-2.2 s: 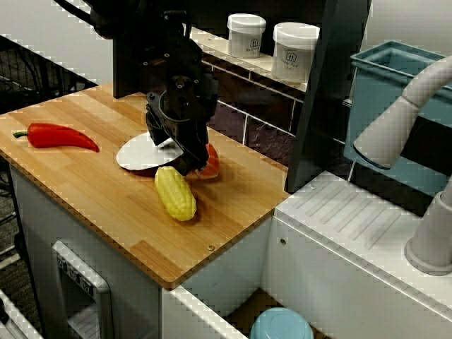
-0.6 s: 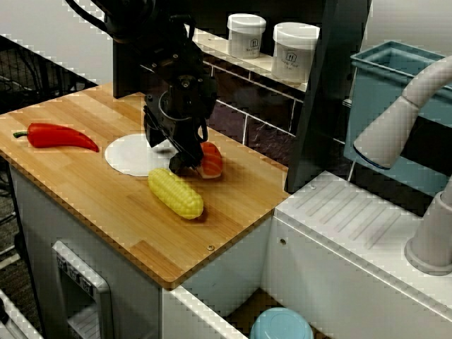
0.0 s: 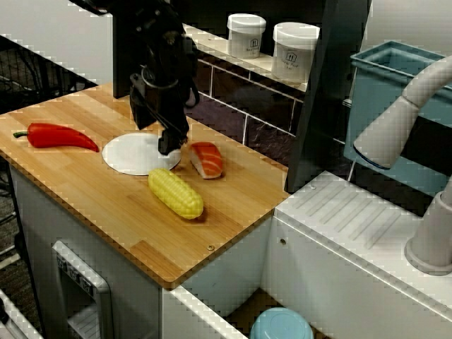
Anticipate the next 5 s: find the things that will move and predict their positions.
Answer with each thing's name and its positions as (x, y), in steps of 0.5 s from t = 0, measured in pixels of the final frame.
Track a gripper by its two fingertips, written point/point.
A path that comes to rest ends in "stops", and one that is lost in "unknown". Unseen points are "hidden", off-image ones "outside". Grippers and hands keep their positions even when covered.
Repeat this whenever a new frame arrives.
toy salmon sushi: (206, 160) (206, 160) (206, 160) (206, 160) (206, 160) (206, 160) (206, 160) (211, 158) (214, 157) (213, 159) (202, 151)
black robot gripper: (166, 153)/(141, 128) (162, 131)/(152, 111) (170, 127)/(180, 107) (173, 135)/(194, 115) (176, 152)/(197, 132) (185, 158)/(205, 137) (194, 157)/(213, 135) (200, 161)/(217, 138) (202, 167)/(217, 144) (199, 176)/(212, 153) (187, 169)/(200, 147)

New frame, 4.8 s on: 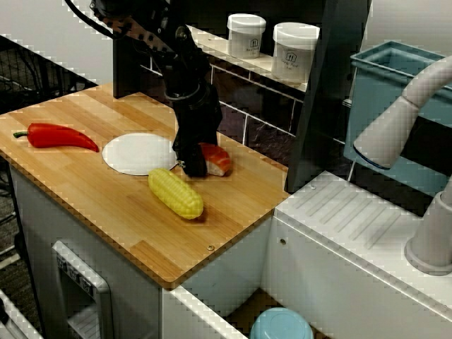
toy salmon sushi: (211, 158) (188, 140) (162, 114) (123, 87) (89, 78) (70, 81) (60, 84) (60, 86) (60, 95) (59, 104) (59, 108)
black robot gripper: (196, 176)/(209, 153) (173, 157)/(185, 136) (148, 131)/(158, 111) (111, 106)/(120, 86) (79, 96)/(85, 77) (64, 97)/(70, 78) (54, 99)/(60, 80) (54, 101)/(60, 82) (56, 107)/(61, 87) (58, 109)/(63, 87) (60, 106)/(64, 84)

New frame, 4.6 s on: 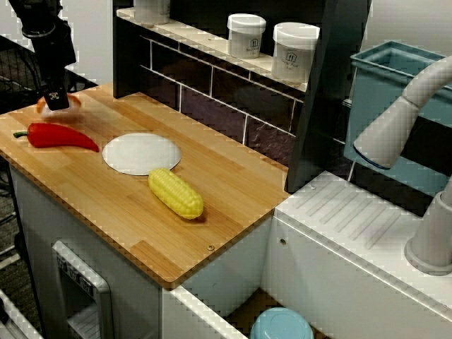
black robot gripper: (59, 109)/(63, 88) (60, 105)/(64, 83) (62, 104)/(66, 82) (65, 107)/(69, 84) (64, 115)/(69, 91) (55, 129)/(61, 102) (53, 132)/(60, 104) (51, 134)/(58, 107) (50, 144)/(57, 118) (52, 147)/(59, 125) (53, 143)/(59, 122)

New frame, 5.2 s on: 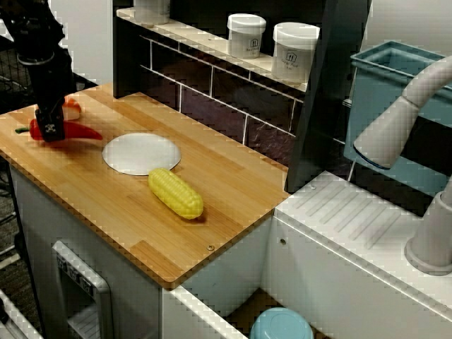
red toy chili pepper: (59, 131) (91, 117) (123, 103) (167, 104) (182, 126) (189, 144) (194, 161) (196, 169) stops
black robot gripper: (54, 141)/(59, 120) (84, 127)/(90, 107) (115, 114)/(121, 95) (159, 116)/(164, 96) (174, 137)/(180, 117) (181, 156)/(187, 136) (187, 174)/(193, 152) (184, 174)/(191, 150) (176, 160)/(182, 133) (166, 150)/(173, 121) (152, 153)/(163, 126)

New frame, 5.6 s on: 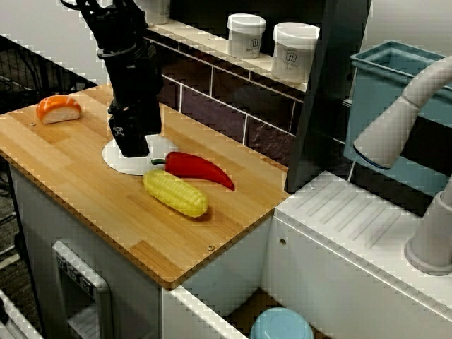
yellow toy corn cob: (175, 193) (175, 193) (175, 193) (177, 195) (178, 198) (169, 195) (149, 140) (126, 91) (118, 94) (119, 110) (137, 139)
black robot gripper: (136, 156)/(150, 133) (147, 169)/(163, 145) (157, 183)/(176, 157) (159, 199)/(175, 171) (161, 215)/(174, 185) (152, 215)/(164, 185) (133, 159)/(145, 132) (112, 111)/(122, 87) (106, 114)/(116, 89) (108, 130)/(118, 104) (127, 158)/(136, 131)

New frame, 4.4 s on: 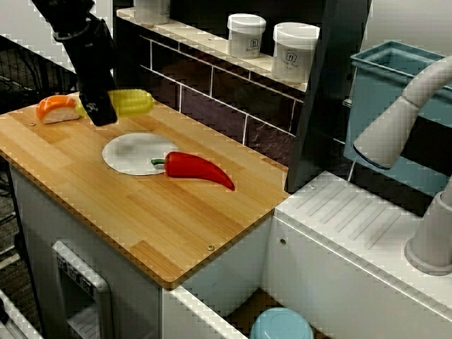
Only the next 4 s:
yellow toy corn cob: (115, 104) (133, 133) (137, 141) stops
black robot gripper: (105, 124)/(114, 99) (123, 153)/(132, 126) (123, 161)/(135, 128) (116, 154)/(129, 120) (100, 137)/(111, 106) (82, 119)/(90, 92) (70, 109)/(75, 83) (64, 108)/(70, 83) (59, 108)/(64, 83)

